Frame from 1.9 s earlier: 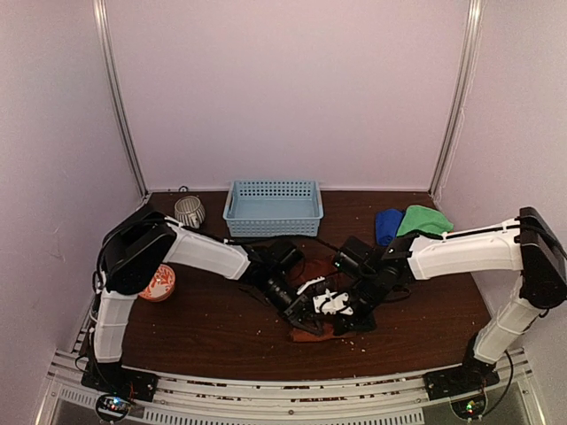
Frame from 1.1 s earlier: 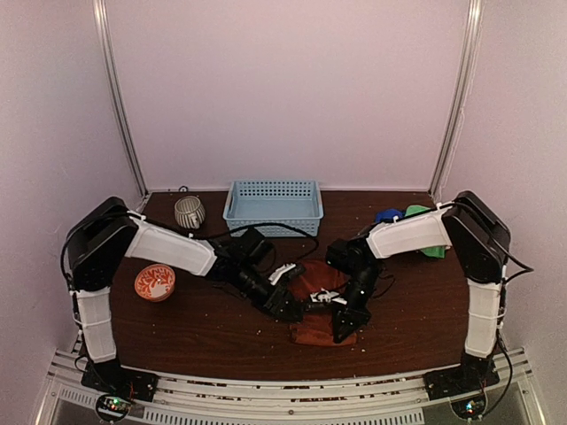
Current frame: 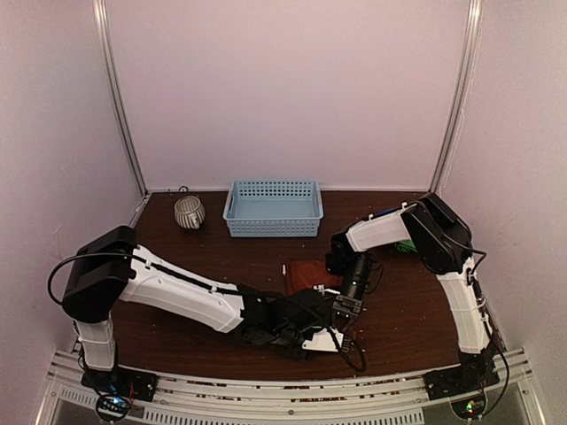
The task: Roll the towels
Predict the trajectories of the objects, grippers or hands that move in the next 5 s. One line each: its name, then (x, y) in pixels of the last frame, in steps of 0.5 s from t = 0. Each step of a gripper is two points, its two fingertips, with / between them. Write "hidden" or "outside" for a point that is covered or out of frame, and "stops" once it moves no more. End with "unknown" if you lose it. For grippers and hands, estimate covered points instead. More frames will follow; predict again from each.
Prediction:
rust-red towel: (317, 300) (316, 299) (324, 299) (320, 302) (317, 308) (314, 317) (314, 318) (316, 316) stops
robot's left gripper: (317, 330)/(313, 345) (316, 338)/(316, 339) (322, 330)/(322, 330) (319, 333)/(319, 333) (319, 333)/(319, 333) (305, 313)/(311, 319) (275, 268)/(285, 284) (311, 327)/(310, 341) (316, 335)/(314, 349) (317, 342)/(316, 344) (314, 331)/(315, 332)
robot's right gripper: (337, 338)/(337, 338) (338, 306)/(337, 301) (373, 218)/(372, 204) (357, 338)/(352, 321) (335, 339)/(332, 323) (331, 346)/(331, 343) (328, 346)/(328, 345) (327, 344)/(328, 344) (327, 344)/(328, 344) (331, 335)/(330, 333) (360, 236)/(358, 228)

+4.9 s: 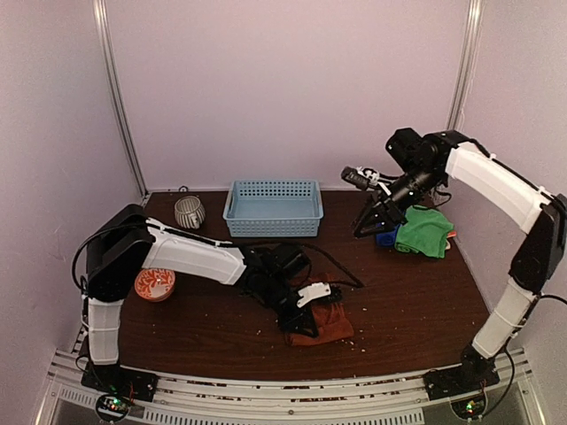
rust-red towel: (318, 313) (317, 313) (315, 316) (312, 325) (310, 330) (310, 329) (310, 328) hidden hidden (316, 321) (315, 318)
robot's left gripper: (315, 333)/(315, 334) (313, 331)/(313, 331) (313, 331)/(314, 331) (311, 327)/(314, 330) (277, 279)/(286, 290) (307, 287)/(314, 316) (310, 336)/(309, 359) (311, 339)/(310, 358) (311, 345)/(310, 351) (311, 343)/(311, 347) (311, 329)/(312, 331)
robot's right gripper: (355, 236)/(354, 229) (361, 316)/(355, 299) (334, 341)/(327, 319) (326, 335)/(324, 330) (326, 353)/(324, 350) (323, 347)/(323, 346) (323, 347)/(323, 346) (323, 347)/(323, 346) (323, 347)/(323, 346) (330, 259)/(332, 252) (379, 190)/(397, 165)

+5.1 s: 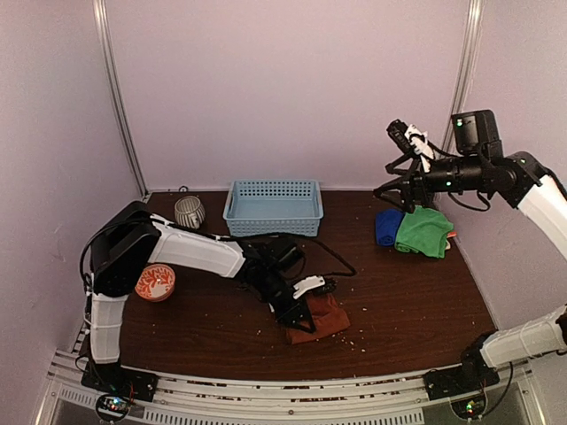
rust-red towel: (315, 317) (315, 316) (314, 317) (312, 319) (307, 326) (305, 329) (305, 329) hidden (307, 328) stops
robot's left gripper: (311, 328)/(312, 330) (310, 327)/(311, 328) (310, 327)/(311, 328) (310, 326)/(311, 328) (297, 309)/(302, 318) (261, 242)/(273, 263) (306, 316)/(308, 344) (299, 328)/(299, 349) (300, 335)/(300, 342) (305, 336)/(305, 341) (304, 333)/(305, 335)
robot's right gripper: (374, 194)/(387, 170) (356, 308)/(350, 284) (334, 338)/(328, 314) (322, 335)/(318, 321) (315, 337)/(314, 331) (312, 337)/(311, 334) (309, 335)/(309, 334) (309, 335)/(310, 334) (313, 336)/(312, 331) (344, 250)/(342, 239) (347, 280)/(340, 262)

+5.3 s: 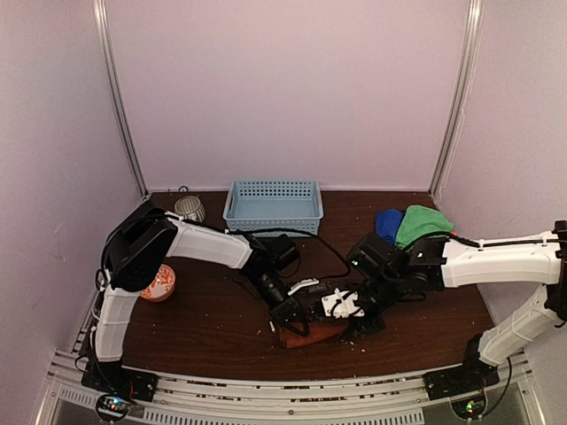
rust-red towel: (311, 328) (308, 328) (296, 326) (290, 321) hidden hidden hidden (292, 304) stops
robot's left gripper: (305, 334)/(306, 336) (304, 334)/(305, 336) (272, 295)/(277, 304) (269, 219)/(277, 247) (293, 310)/(294, 336) (287, 313)/(286, 333) (287, 313)/(288, 324) (289, 303)/(291, 310) (293, 305)/(296, 309) stops
robot's right gripper: (339, 339)/(333, 318) (323, 337)/(319, 321) (310, 331)/(309, 324) (302, 325)/(302, 321) (302, 324)/(302, 321) (302, 323)/(302, 321) (315, 304)/(313, 295) (371, 222)/(369, 204) (335, 297)/(331, 278) (321, 316)/(314, 294) (312, 314)/(307, 299)

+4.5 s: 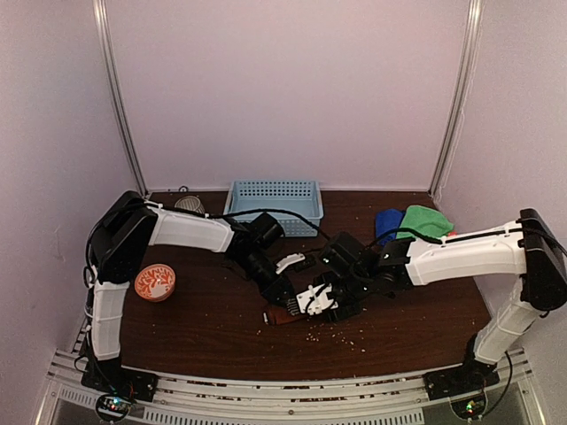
rust-red towel: (296, 307) (295, 307) (286, 309) (284, 308) (283, 307) (282, 307) hidden hidden hidden (290, 294) (288, 290)
robot's left gripper: (295, 306)/(297, 310) (294, 305)/(296, 310) (270, 298)/(277, 309) (261, 238)/(274, 262) (279, 295)/(285, 320) (272, 307)/(275, 332) (273, 294)/(276, 318) (276, 297)/(278, 313) (283, 298)/(285, 307) (284, 293)/(287, 301) (282, 289)/(286, 296)
robot's right gripper: (321, 316)/(314, 294) (312, 314)/(307, 299) (300, 310)/(296, 298) (297, 313)/(294, 302) (294, 310)/(291, 300) (294, 310)/(292, 301) (294, 312)/(291, 303) (296, 310)/(293, 301) (322, 278)/(320, 267) (363, 261)/(364, 250) (364, 265)/(365, 256)

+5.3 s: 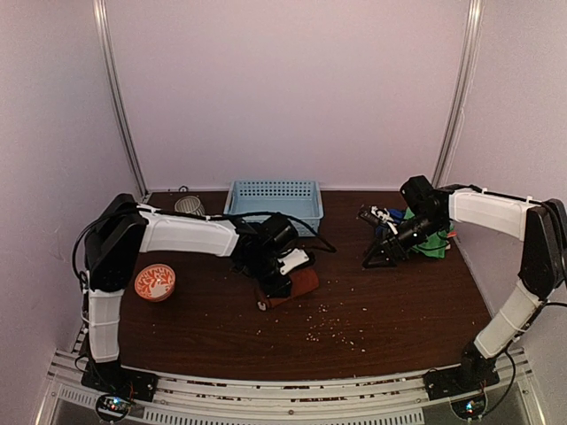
rust-red towel: (287, 289) (286, 255) (288, 203) (277, 185) (273, 187) (269, 193) (265, 199) (268, 205) (258, 215) stops
light blue plastic basket: (273, 209) (273, 209) (273, 209) (273, 209) (273, 209) (270, 210) (266, 210) (264, 214) (259, 223) (253, 224) (248, 226)
robot's left gripper: (282, 288)/(286, 294) (278, 269)/(283, 276) (281, 203)/(288, 208) (265, 188)/(272, 191) (267, 189)/(274, 191) (266, 195)/(273, 198) (259, 203)/(266, 205) (264, 209)/(271, 211) (253, 217)/(260, 220) (252, 218)/(260, 220) (261, 225)/(268, 226)
robot's right gripper: (364, 265)/(365, 256) (364, 266)/(365, 256) (364, 266)/(366, 257) (365, 266)/(366, 256) (352, 223)/(361, 218) (330, 218)/(340, 215) (308, 244)/(318, 239) (305, 233)/(315, 227) (323, 215)/(331, 211) (304, 239)/(312, 234) (300, 244)/(308, 236)

